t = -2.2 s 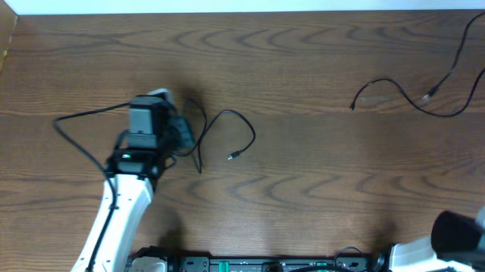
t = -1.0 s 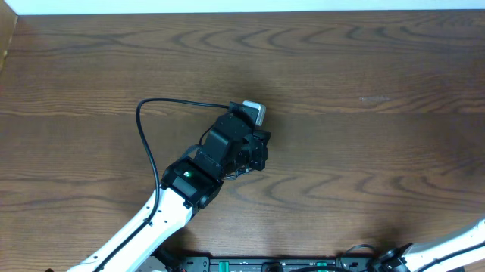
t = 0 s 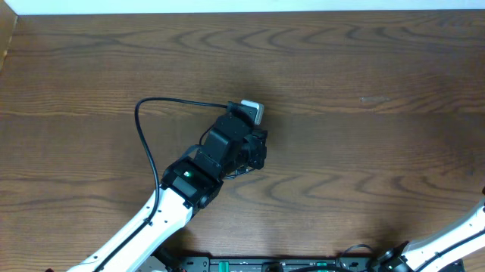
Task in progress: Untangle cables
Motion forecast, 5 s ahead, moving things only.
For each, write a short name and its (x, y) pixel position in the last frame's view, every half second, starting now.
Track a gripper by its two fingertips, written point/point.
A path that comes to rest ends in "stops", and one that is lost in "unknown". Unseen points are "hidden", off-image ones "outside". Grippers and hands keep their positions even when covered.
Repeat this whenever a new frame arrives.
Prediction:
robot's left gripper: (265, 132)/(267, 133) (265, 132)/(267, 133) (264, 131)/(266, 132) (264, 129)/(267, 130) (261, 138)/(263, 139) (251, 139)/(254, 140) (225, 129)/(231, 130) (188, 127)/(193, 126) (181, 135)/(186, 133) (187, 145)/(192, 144) (191, 146)/(196, 144)
robot's right gripper: outside outside outside outside outside outside (441, 45)/(483, 67) (380, 60)/(424, 70) (361, 83)/(402, 89) (359, 81)/(400, 87) (359, 78)/(400, 84)

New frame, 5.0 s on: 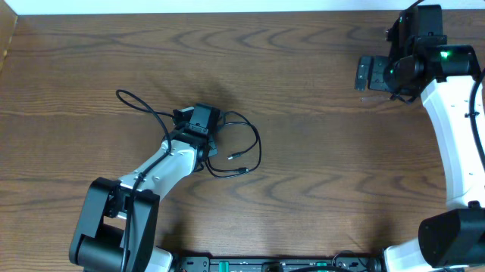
black USB cable: (232, 145) (232, 145) (259, 148) (283, 154) stops
robot's left gripper: (191, 146)/(196, 144) (194, 148)/(198, 147) (224, 142)/(229, 141) (262, 145)/(267, 145) (272, 145)/(276, 146) (263, 131)/(267, 131) (243, 128)/(247, 127) (251, 127)/(256, 127) (241, 124)/(246, 123) (232, 132)/(238, 132) (232, 142)/(237, 142)
robot's right gripper: (359, 78)/(400, 84) (360, 77)/(402, 84) (361, 77)/(403, 83) (369, 85)/(412, 92) (342, 108)/(380, 110) (324, 129)/(360, 129) (307, 141)/(340, 141) (298, 148)/(330, 147) (297, 152)/(328, 151) (296, 147)/(327, 148) (295, 145)/(326, 146)

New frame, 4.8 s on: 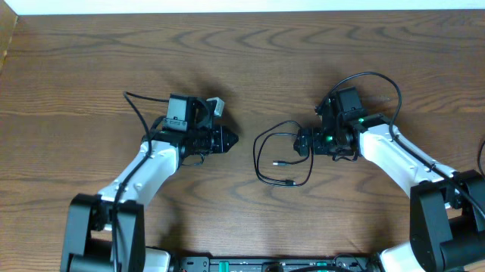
robot's left gripper: (232, 138)/(237, 138) (232, 144)/(238, 143) (242, 146)/(248, 147) (245, 147)/(251, 147) (244, 152)/(250, 152) (244, 157)/(250, 157) (257, 159)/(263, 159) (262, 160)/(267, 161) (262, 160)/(267, 160) (262, 159)/(268, 159) (261, 153)/(271, 154)
robot's right gripper: (295, 146)/(326, 147) (295, 146)/(325, 149) (291, 139)/(321, 141) (284, 149)/(311, 154) (287, 150)/(312, 157) (287, 150)/(312, 157) (287, 149)/(312, 157) (287, 149)/(312, 157) (281, 155)/(303, 164) (295, 172)/(295, 172) (294, 170)/(294, 170)

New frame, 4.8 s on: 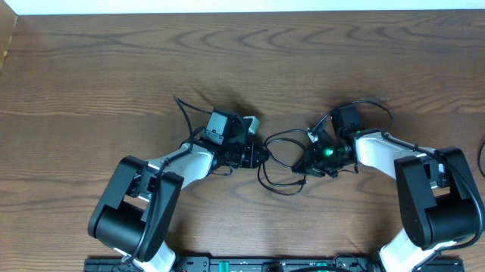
black USB cable: (283, 162) (288, 161) (293, 161) (324, 125) (379, 97) (399, 78) (419, 59) (458, 57) hidden (483, 66) (481, 62)
robot's left gripper: (262, 156)/(268, 157) (255, 139)/(270, 142) (237, 137)/(258, 141) (228, 137)/(252, 142) (223, 141)/(248, 146) (225, 143)/(249, 150) (226, 141)/(255, 150) (237, 142)/(267, 155) (237, 141)/(267, 154) (237, 141)/(268, 155) (244, 144)/(274, 159)
robot's right gripper: (294, 170)/(294, 170) (300, 168)/(300, 168) (311, 163)/(311, 163) (337, 118)/(337, 118) (412, 64)/(412, 64) (437, 29)/(437, 29) (471, 21)/(471, 21) outside outside outside outside

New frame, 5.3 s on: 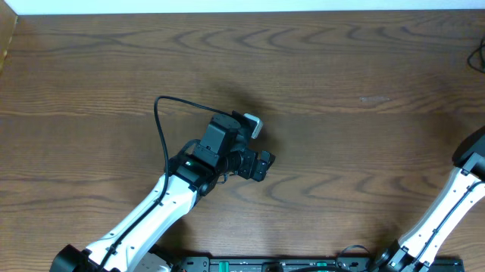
robot's left gripper: (245, 144)/(274, 159) (245, 144)/(275, 159) (245, 143)/(275, 160) (235, 123)/(266, 138) (220, 119)/(252, 131) (218, 123)/(251, 136) (213, 126)/(246, 139) (209, 131)/(243, 144) (193, 133)/(230, 146) (190, 138)/(227, 150) (182, 135)/(221, 146)
robot's right gripper: outside outside outside (466, 19)/outside (459, 37)/outside (471, 42)/outside (473, 44)/outside (469, 70)/outside (480, 100)/outside outside (456, 137)/outside

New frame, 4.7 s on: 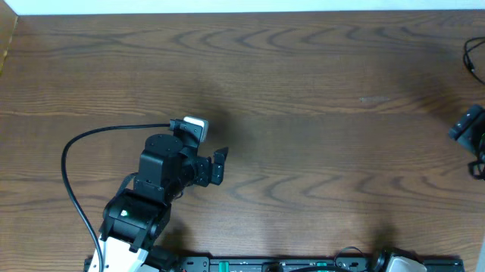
robot's left gripper: (190, 137)/(227, 150) (177, 134)/(217, 145) (156, 136)/(199, 143) (145, 137)/(190, 140) (124, 141)/(169, 137) (135, 137)/(180, 138) (136, 137)/(180, 138) (136, 141)/(180, 142) (138, 152)/(180, 154) (135, 166)/(178, 167) (131, 166)/(175, 166)
robot's right gripper: (475, 128)/outside (455, 140)/outside (436, 126)/(483, 148) (422, 125)/(467, 143) (390, 110)/(436, 119) (373, 111)/(421, 117) (386, 105)/(435, 112) (389, 112)/(438, 118) (392, 134)/(441, 144) (393, 137)/(440, 148) (398, 141)/(446, 153)

